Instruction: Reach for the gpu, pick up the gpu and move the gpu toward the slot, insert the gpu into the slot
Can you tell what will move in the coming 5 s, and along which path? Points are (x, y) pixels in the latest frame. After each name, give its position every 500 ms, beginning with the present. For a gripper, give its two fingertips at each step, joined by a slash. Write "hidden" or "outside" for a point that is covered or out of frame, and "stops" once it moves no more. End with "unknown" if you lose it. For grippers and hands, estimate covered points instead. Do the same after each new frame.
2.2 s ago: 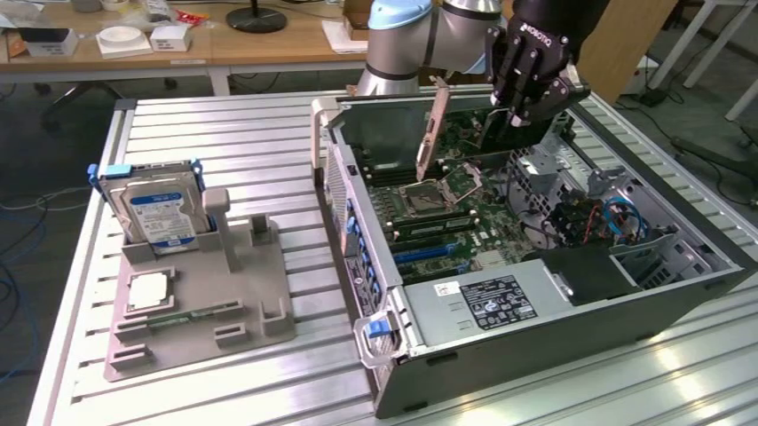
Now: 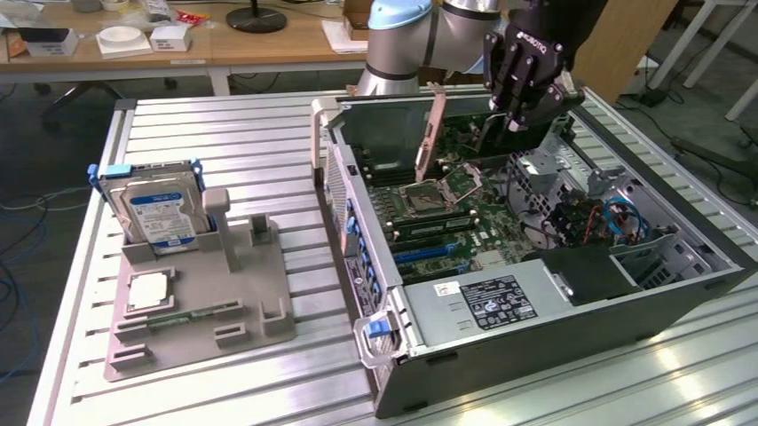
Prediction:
graphics card: (488, 130) (484, 135) (481, 139) (477, 143) (474, 147) (470, 151) (464, 156) (459, 162) (456, 167) (452, 173) (448, 179)
gripper: (493, 137)/(501, 147) (490, 141)/(497, 150) (485, 145)/(492, 154) (482, 148)/(489, 158) (482, 152)/(488, 161) (478, 156)/(484, 165) (472, 160)/(478, 170) (467, 166)/(473, 176) (464, 171)/(470, 181) (460, 177)/(466, 187) (455, 181)/(461, 191)

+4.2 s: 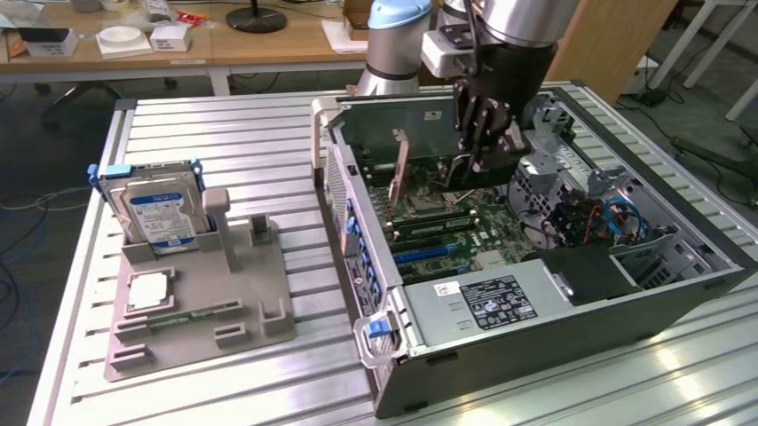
graphics card: (455, 169) (450, 176) (446, 182) (442, 187) (441, 191) (440, 195) (438, 198) (437, 201) (437, 203) (436, 206) (433, 209)
gripper: (463, 174)/(469, 183) (458, 179)/(464, 188) (454, 183)/(459, 193) (450, 189)/(456, 198) (447, 193)/(452, 203) (445, 196)/(450, 206) (445, 199)/(450, 209) (445, 202)/(451, 212) (445, 204)/(450, 214) stops

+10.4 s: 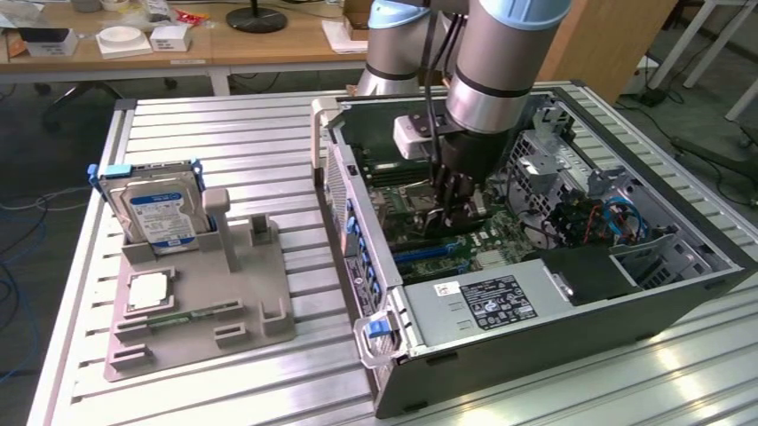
graphics card: (431, 222) (430, 225) (430, 227) (429, 228) (428, 230) (427, 232) (425, 234) stops
gripper: (439, 223)/(444, 233) (439, 226)/(443, 235) (438, 228)/(442, 238) (437, 230)/(442, 239) (436, 231)/(441, 241) (433, 233)/(438, 243) (433, 235)/(437, 245) stops

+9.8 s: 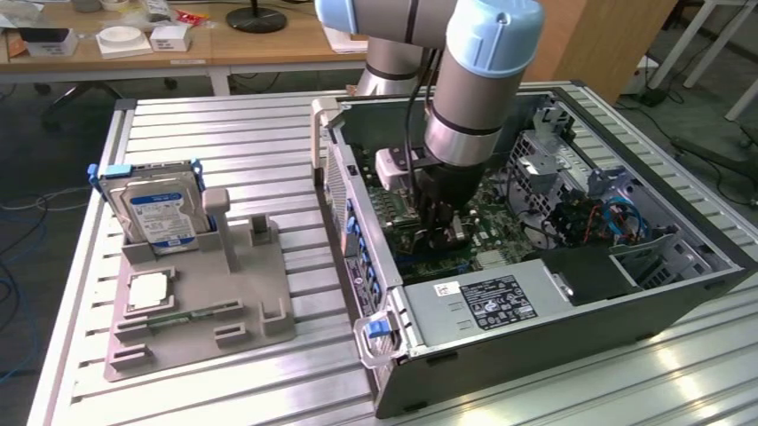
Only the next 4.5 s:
gripper: (424, 243)/(428, 253) (423, 245)/(427, 255) (423, 245)/(427, 255) (423, 245)/(427, 255) (422, 245)/(426, 255) (422, 242)/(428, 255) (425, 235)/(431, 248) (427, 227)/(434, 241) (428, 224)/(435, 238) (430, 228)/(433, 234)

